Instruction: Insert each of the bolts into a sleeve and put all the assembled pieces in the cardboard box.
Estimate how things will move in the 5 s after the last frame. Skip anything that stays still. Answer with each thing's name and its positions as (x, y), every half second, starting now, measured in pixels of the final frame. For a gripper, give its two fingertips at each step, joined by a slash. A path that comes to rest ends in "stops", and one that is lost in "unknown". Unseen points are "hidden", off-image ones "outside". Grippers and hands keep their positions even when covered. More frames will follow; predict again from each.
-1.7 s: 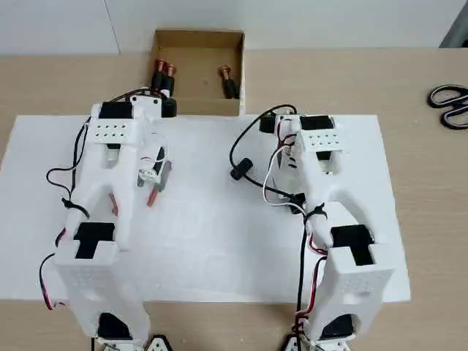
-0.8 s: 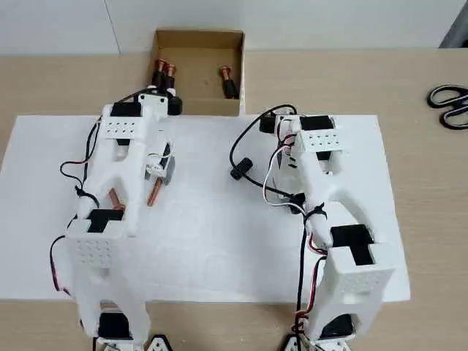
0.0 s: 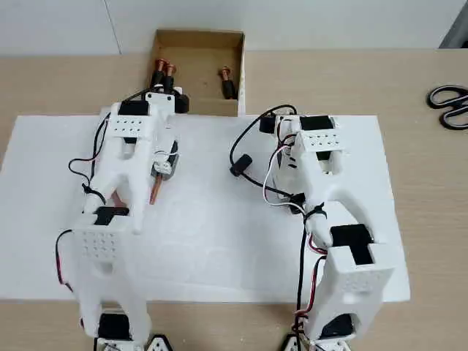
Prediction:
copper bolt: (159, 183) (162, 163) (152, 159) (148, 161) (156, 152) (178, 147) (206, 154) (216, 160) (219, 165) (224, 171) (224, 184)
black sleeve: (296, 202) (296, 202) (300, 187) (298, 175) (282, 187) (259, 202) (240, 209) (238, 211) (235, 213) hidden hidden
left gripper: (154, 175)/(166, 179) (157, 160)/(168, 164) (149, 151)/(161, 154) (143, 156)/(155, 158) (151, 148)/(164, 146) (172, 144)/(187, 141) (199, 150)/(215, 149) (209, 156)/(225, 156) (213, 161)/(228, 161) (218, 168)/(233, 168) (218, 182)/(233, 182)
right gripper: (289, 200)/(302, 197) (289, 200)/(302, 197) (292, 186)/(307, 183) (287, 178)/(307, 172) (272, 188)/(291, 182) (249, 202)/(267, 196) (230, 210)/(248, 204) (228, 213)/(246, 206) (226, 217)/(244, 209) (228, 221)/(245, 211) (229, 222)/(246, 212)

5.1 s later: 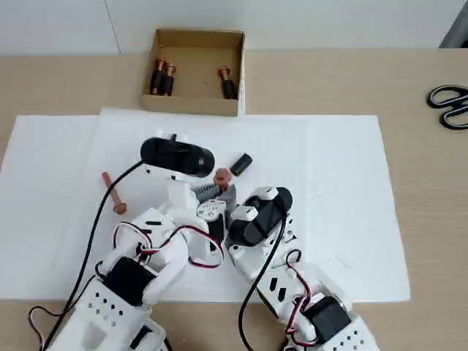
copper bolt: (224, 187) (221, 197) (225, 204) (234, 210) (257, 162) (284, 86) (228, 72) (211, 76) (205, 81) (200, 86) (200, 86)
black sleeve: hidden hidden hidden (234, 215) (258, 166) (286, 90) hidden hidden hidden (204, 92) (205, 93)
left gripper: (218, 185)/(233, 185) (215, 195)/(231, 195) (216, 201)/(233, 205) (189, 206)/(220, 220) (132, 198)/(180, 206) (105, 200)/(155, 200) stops
right gripper: (229, 222)/(246, 212) (227, 222)/(244, 212) (227, 222)/(244, 212) (227, 218)/(244, 209) (249, 166)/(266, 160) (276, 91)/(294, 86) (220, 78)/(236, 73) (204, 78)/(222, 73) (216, 80)/(235, 76) (232, 83)/(252, 79) (244, 118)/(263, 118)

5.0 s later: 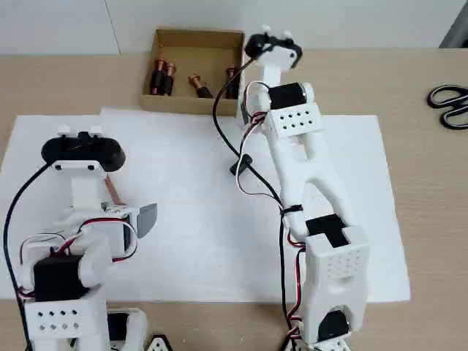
black sleeve: (241, 165) (241, 165) (241, 165) (241, 166) (251, 170) (274, 181) (274, 184) (276, 186) (278, 182) (284, 168) (290, 174)
left gripper: (106, 203)/(156, 203) (106, 203)/(156, 203) (106, 203)/(156, 203) (106, 203)/(156, 203) (106, 203)/(156, 203) (106, 203)/(156, 203) (106, 203)/(156, 203) (106, 203)/(156, 203) (107, 203)/(157, 204) (108, 207)/(154, 208) (101, 208)/(136, 208)
right gripper: (244, 118)/(263, 118) (241, 143)/(259, 150) (225, 147)/(249, 158) (232, 156)/(250, 164) (246, 164)/(259, 170) (265, 178)/(281, 176) (266, 183)/(282, 179) (268, 184)/(283, 181) (270, 181)/(284, 177) (276, 168)/(291, 163) (281, 174)/(297, 169)

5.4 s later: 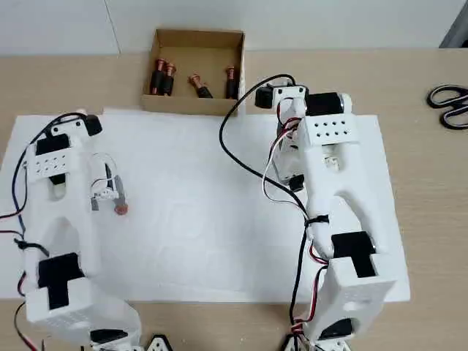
copper bolt: (115, 194) (115, 194) (114, 194) (118, 185) (122, 165) (142, 160) (158, 183) (159, 195) stops
black sleeve: (294, 178) (294, 178) (294, 178) (294, 178) (294, 178) (294, 178) (294, 178) (294, 178) (297, 173) (313, 148) (319, 140)
left gripper: (96, 210)/(122, 207) (97, 205)/(121, 195) (109, 208)/(135, 201) (113, 194)/(131, 191) (116, 173)/(129, 174) (131, 163)/(138, 171) (142, 180)/(145, 191) (140, 186)/(144, 201) (126, 182)/(138, 188) (118, 188)/(135, 192) (115, 191)/(134, 194)
right gripper: (285, 178)/(301, 173) (285, 178)/(301, 173) (285, 178)/(301, 173) (285, 178)/(301, 173) (285, 178)/(301, 173) (285, 178)/(301, 173) (285, 178)/(301, 173) (285, 178)/(301, 173) (288, 174)/(305, 169) (303, 152)/(322, 149) (308, 145)/(329, 143)

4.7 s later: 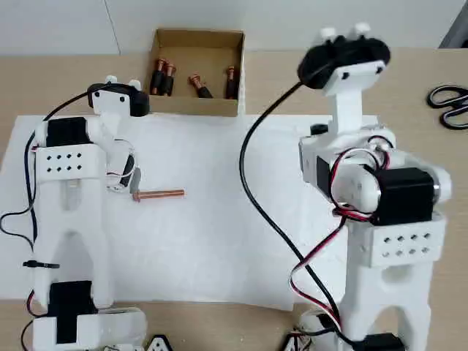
copper bolt: (158, 195) (158, 195) (158, 195) (158, 195) (158, 195) (158, 195) (158, 195) (158, 195) (157, 198) (149, 191) (135, 172)
black sleeve: (320, 137) (319, 141) (320, 140) (324, 147) (327, 154) (327, 154) (327, 154) (327, 154) (327, 154) (327, 154) (321, 154)
left gripper: (115, 191)/(134, 194) (115, 191)/(134, 194) (115, 191)/(134, 194) (128, 195)/(152, 193) (141, 200)/(171, 192) (142, 206)/(164, 195) (141, 206)/(155, 190) (144, 209)/(152, 190) (144, 206)/(148, 190) (137, 189)/(144, 180) (125, 164)/(137, 159)
right gripper: (309, 143)/(329, 140) (308, 145)/(329, 144) (309, 145)/(330, 145) (313, 150)/(333, 150) (317, 154)/(337, 154) (317, 154)/(337, 154) (317, 154)/(337, 154) (317, 154)/(337, 154) (317, 154)/(337, 154) (317, 154)/(337, 154) (310, 157)/(331, 155)

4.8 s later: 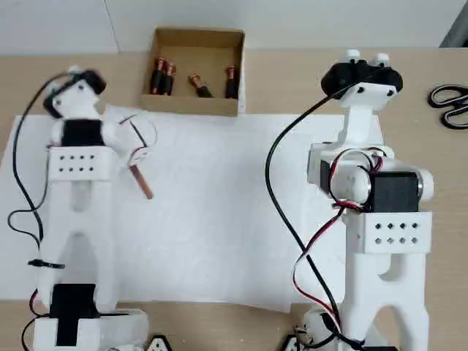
copper bolt: (137, 174) (132, 168) (152, 153) (198, 142) (220, 146) (237, 155) (236, 164) (238, 171) (241, 174) (237, 172) (235, 173)
black sleeve: (327, 154) (311, 156) hidden (280, 201) (258, 208) (249, 211) (248, 212) (255, 209) (253, 210) (251, 210) (247, 214)
left gripper: (127, 167)/(137, 161) (124, 158)/(136, 157) (146, 138)/(161, 138) (187, 128)/(203, 122) (212, 131)/(228, 128) (230, 139)/(247, 137) (230, 149)/(246, 148) (230, 161)/(246, 159) (233, 160)/(248, 161) (229, 158)/(245, 159) (227, 159)/(243, 161)
right gripper: (317, 154)/(337, 154) (300, 160)/(321, 155) (300, 204)/(320, 196) (270, 202)/(289, 196) (247, 209)/(267, 202) (238, 211)/(257, 204) (237, 211)/(256, 205) (245, 209)/(264, 203) (244, 211)/(263, 203) (241, 212)/(260, 204) (238, 216)/(256, 208)

